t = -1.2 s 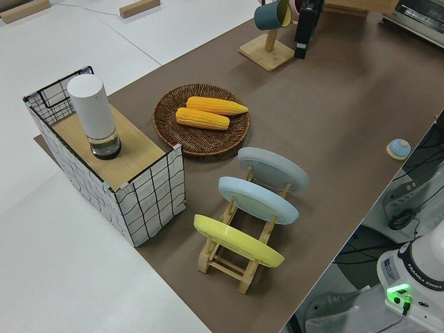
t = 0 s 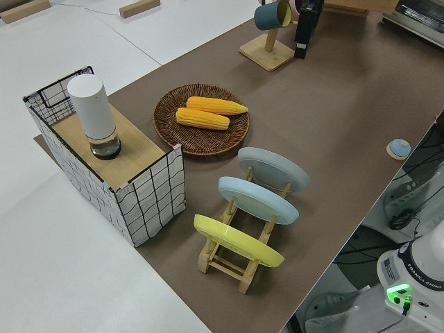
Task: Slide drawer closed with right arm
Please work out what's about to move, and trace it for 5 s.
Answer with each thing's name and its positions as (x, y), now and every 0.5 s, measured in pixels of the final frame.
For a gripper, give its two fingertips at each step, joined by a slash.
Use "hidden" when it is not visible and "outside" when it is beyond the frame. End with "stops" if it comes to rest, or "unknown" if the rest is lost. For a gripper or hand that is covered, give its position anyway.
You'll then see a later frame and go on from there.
right gripper: outside outside outside outside outside (387, 3)/(390, 2) (378, 10)/(380, 8) (374, 7)/(376, 5) (370, 5)/(372, 3) outside outside

